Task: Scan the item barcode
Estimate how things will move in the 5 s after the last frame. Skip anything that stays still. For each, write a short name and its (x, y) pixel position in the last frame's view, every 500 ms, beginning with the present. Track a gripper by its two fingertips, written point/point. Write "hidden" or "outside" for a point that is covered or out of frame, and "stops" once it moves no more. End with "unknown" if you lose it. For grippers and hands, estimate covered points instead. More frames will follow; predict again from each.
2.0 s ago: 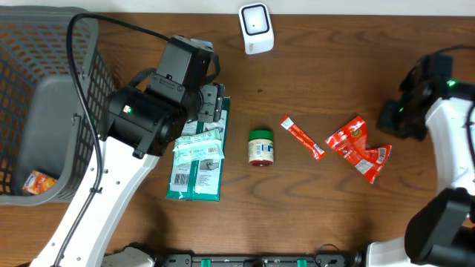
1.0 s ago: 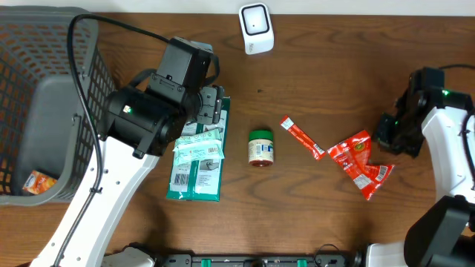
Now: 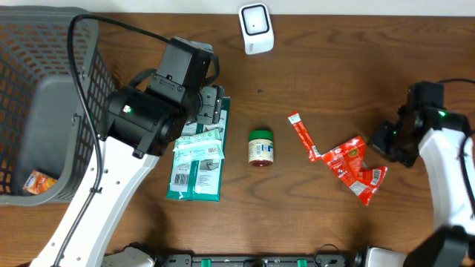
red snack bag: (355, 169) (354, 170) (361, 156) (361, 156) (371, 159) (366, 157) (357, 160) (350, 168) (350, 167) (347, 158) (349, 147)
robot's right gripper: (376, 151)/(376, 151) (353, 179)/(353, 179) (358, 163)/(358, 163) (370, 151)/(370, 151) (386, 177)/(386, 177) (392, 157)/(392, 157) (375, 141)/(375, 141) (358, 142)/(359, 142) (369, 156)/(369, 156) (351, 170)/(351, 170) (341, 139)/(341, 139)

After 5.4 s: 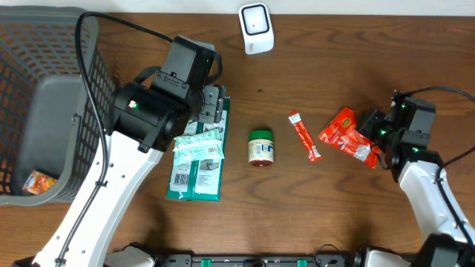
red snack bag: (350, 138) (354, 147) (358, 156) stops
small orange box: (40, 182) (40, 182) (40, 182) (40, 182) (40, 182) hidden hidden hidden hidden hidden (51, 169)
robot's left gripper: (185, 86)/(216, 95) (185, 86)/(216, 95) (185, 86)/(216, 95) (192, 89)/(223, 98) (156, 76)/(190, 79) (2, 77)/(37, 55) (11, 142)/(36, 118) (28, 176)/(49, 152) (42, 179)/(54, 164) (50, 174)/(50, 173) (34, 157)/(41, 146)
robot's right gripper: (364, 116)/(365, 117) (382, 143)/(382, 143) (382, 162)/(383, 162) (376, 151)/(376, 151) (365, 146)/(379, 155) (361, 123)/(390, 141) stops

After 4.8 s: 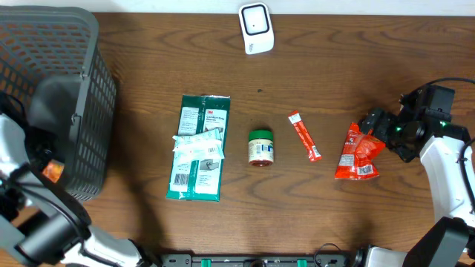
robot's left gripper: (46, 160)/(47, 159) (33, 163)/(47, 140) (54, 163)/(59, 155) (57, 160)/(58, 159) (17, 151)/(32, 127) (33, 169)/(56, 138) (42, 173)/(63, 143) (47, 182)/(67, 151) (58, 162)/(66, 147) (4, 108)/(20, 91) (130, 114)/(151, 109)

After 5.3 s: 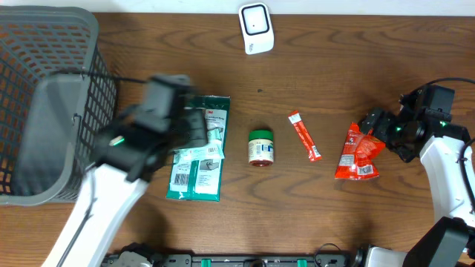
red snack bag: (358, 154) (358, 154) (358, 154) (358, 154) (358, 154) (358, 154) (358, 154) (358, 154) (362, 154) (367, 157) (369, 159)
small orange box: hidden (224, 144) (240, 142) stops
robot's left gripper: (188, 121)/(209, 121) (215, 134)/(233, 136) (207, 128)/(240, 132) (162, 95)/(202, 90) (90, 121)/(134, 106) stops
robot's right gripper: (360, 122)/(389, 141) (360, 123)/(389, 141) (360, 123)/(389, 141) (360, 123)/(389, 141) (360, 123)/(389, 141) (360, 123)/(389, 141) (356, 123)/(383, 143) (375, 136)/(375, 136) (370, 168)/(370, 168) (384, 151)/(386, 152) (381, 178)/(381, 178)

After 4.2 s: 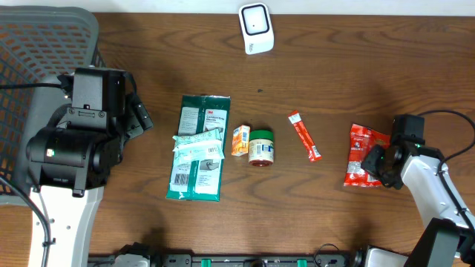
red snack bag: (367, 156) (367, 157) (372, 160) (365, 161) (363, 161) (362, 162) (359, 162) (355, 161) (354, 162) (359, 163) (367, 165)
robot's right gripper: (375, 170)/(376, 170) (384, 155)/(385, 156) (390, 180)/(390, 180) (401, 163)/(401, 163) (365, 155)/(365, 155) (369, 156)/(372, 157) (365, 138)/(378, 144) (347, 151)/(360, 157) (348, 141)/(364, 147) (368, 170)/(368, 170) (378, 167)/(380, 168)

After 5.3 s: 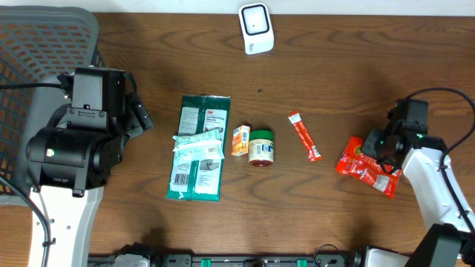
red snack bag: (368, 167) (367, 168) (369, 169) (370, 169) (367, 167) (363, 166) (360, 166) (360, 166) (358, 165) (355, 165) (353, 165)
robot's right gripper: (369, 146)/(373, 148) (352, 156)/(358, 159) (360, 155)/(360, 155) (398, 177)/(398, 177) (392, 194)/(392, 194) (391, 162)/(394, 164) (394, 147)/(397, 148) (388, 157)/(389, 157) (390, 144)/(391, 145) (378, 160)/(382, 164) (386, 135)/(404, 147)

